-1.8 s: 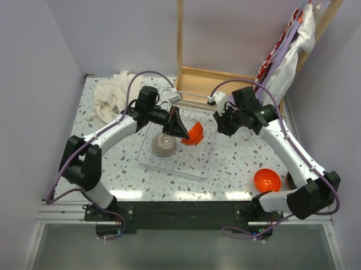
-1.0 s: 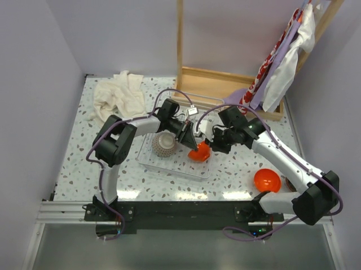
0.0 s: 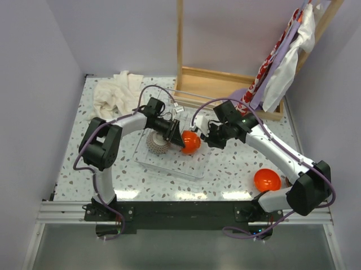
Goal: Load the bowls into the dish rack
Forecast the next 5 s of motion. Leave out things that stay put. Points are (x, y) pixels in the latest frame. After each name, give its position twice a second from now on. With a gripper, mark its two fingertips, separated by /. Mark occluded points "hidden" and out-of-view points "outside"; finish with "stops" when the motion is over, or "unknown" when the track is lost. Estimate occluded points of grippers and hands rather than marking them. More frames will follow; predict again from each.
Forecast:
orange bowl: (190, 142) (184, 141) (181, 142) (179, 144) stops
orange bowl: (267, 181) (267, 181) (267, 181) (267, 181) (267, 181) (267, 181) (266, 181) (268, 179) (268, 177) (256, 172) (233, 162)
robot's left gripper: (184, 145)/(185, 146) (177, 144)/(179, 146) (171, 138)/(177, 144) (166, 123)/(173, 129) (161, 104)/(169, 113) (160, 101)/(169, 109) (156, 102)/(166, 110) (156, 102)/(165, 110) (156, 102)/(165, 110) (156, 102)/(165, 110) (150, 108)/(159, 115)
robot's right gripper: (209, 146)/(209, 145) (206, 145)/(206, 145) (205, 146)/(206, 145) (202, 144)/(203, 143) (230, 155)/(235, 147) (251, 179)/(260, 170) (251, 180)/(258, 174) (252, 182)/(256, 178) (257, 182)/(259, 180) (250, 180)/(250, 180) (230, 169)/(230, 169)

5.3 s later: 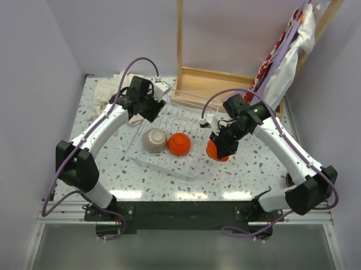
orange bowl: (179, 144) (179, 144) (179, 144) (179, 144) (179, 144) (179, 144) (182, 145) (188, 147) stops
orange bowl: (218, 150) (196, 135) (179, 129) (166, 130) (159, 141) (165, 139) (167, 139) (170, 141) (172, 142) (177, 144) (183, 146)
robot's left gripper: (148, 110)/(156, 116) (147, 104)/(155, 110) (147, 102)/(154, 108) (145, 106)/(145, 106) (145, 123)/(145, 123) (149, 135)/(149, 135) (154, 142)/(154, 142) (158, 142)/(158, 142) (163, 144)/(163, 144) (167, 144)/(167, 144) (175, 143)/(175, 143)
robot's right gripper: (218, 157)/(218, 157) (198, 142)/(198, 142) (183, 138)/(183, 137) (170, 137)/(170, 136) (163, 145)/(163, 145) (169, 142)/(169, 142) (170, 143)/(170, 143) (174, 144)/(174, 144) (177, 144)/(177, 144) (181, 145)/(181, 144) (195, 140)/(197, 130)

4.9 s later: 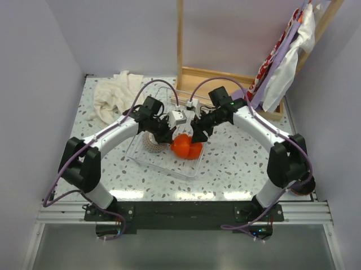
orange bowl: (182, 146) (189, 148) stops
tan bowl with black interior: (300, 182) hidden (300, 182) (300, 182) (300, 182) hidden hidden (289, 174) (278, 169) (270, 164) (277, 171)
red patterned bowl: hidden hidden hidden hidden hidden hidden hidden (288, 176) (278, 171) (270, 166) (277, 172)
robot's left gripper: (172, 142)/(172, 142) (183, 141)/(183, 141) (172, 124)/(172, 124) (145, 105)/(150, 109) (146, 105)/(151, 109) (147, 105)/(152, 109) (149, 106)/(154, 110) (149, 108)/(154, 112) (150, 108)/(154, 112) (150, 108)/(154, 112) (152, 111)/(156, 114)
robot's right gripper: (191, 142)/(194, 134) (200, 145)/(203, 135) (219, 149)/(225, 138) (273, 172)/(286, 166) (279, 178)/(291, 176) (282, 178)/(288, 178) (285, 178)/(287, 178) (283, 176)/(283, 176) (264, 172)/(264, 172) (261, 167)/(261, 167) (268, 174)/(268, 174)

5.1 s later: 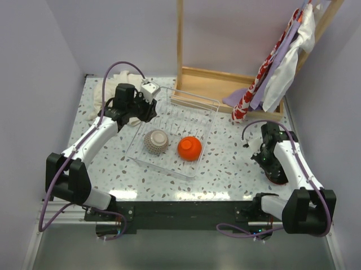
robot's left gripper: (152, 110)/(156, 114) (153, 110)/(157, 114) (157, 105)/(161, 108) (159, 106)/(163, 110) (158, 109)/(163, 113) (158, 107)/(163, 111) (151, 118)/(156, 122) stops
robot's right gripper: (269, 176)/(269, 175) (267, 177)/(274, 173) (266, 177)/(274, 173) (271, 181)/(275, 179) (276, 173)/(276, 173) (265, 174)/(275, 171) (264, 166)/(274, 165) (263, 171)/(273, 170) (265, 170)/(272, 169) (267, 170)/(269, 170) (272, 172)/(273, 171)

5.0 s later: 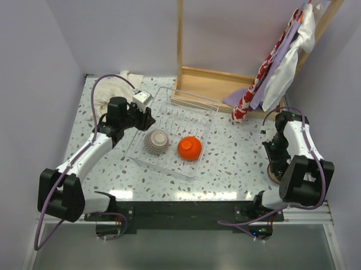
tan bowl with black interior: (282, 169) (283, 168) (283, 169) (282, 170) (281, 170) (281, 170) (281, 170) (282, 168) (281, 161) (278, 151) (262, 149)
robot's right gripper: (272, 172)/(273, 171) (274, 170)/(274, 170) (270, 168)/(278, 167) (268, 168)/(273, 168) (274, 169)/(274, 169) (267, 171)/(276, 170) (267, 172)/(273, 170) (270, 172)/(272, 172) (274, 165)/(274, 165) (270, 155)/(271, 155) (257, 156)/(257, 155)

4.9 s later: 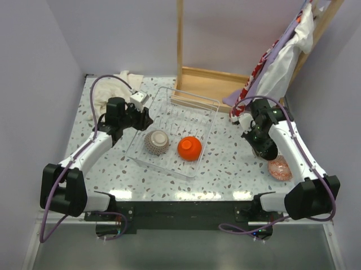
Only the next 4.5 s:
tan bowl with black interior: (265, 149) (241, 148) (211, 140) (178, 133) (169, 143) (168, 154) (168, 160) (170, 161) (172, 160) (173, 159)
robot's left gripper: (147, 117)/(153, 121) (147, 120)/(152, 123) (146, 100)/(150, 103) (148, 106)/(148, 106) (150, 113)/(150, 113) (151, 119)/(151, 119) (148, 141)/(148, 141) (161, 156)/(161, 156) (163, 159)/(163, 159) (164, 164)/(164, 164)
robot's right gripper: (258, 154)/(259, 154) (239, 169)/(239, 169) (211, 142)/(211, 142) (180, 135)/(180, 135) (172, 138)/(172, 138) (172, 151)/(172, 151) (170, 158)/(170, 158) (173, 160)/(173, 160) stops

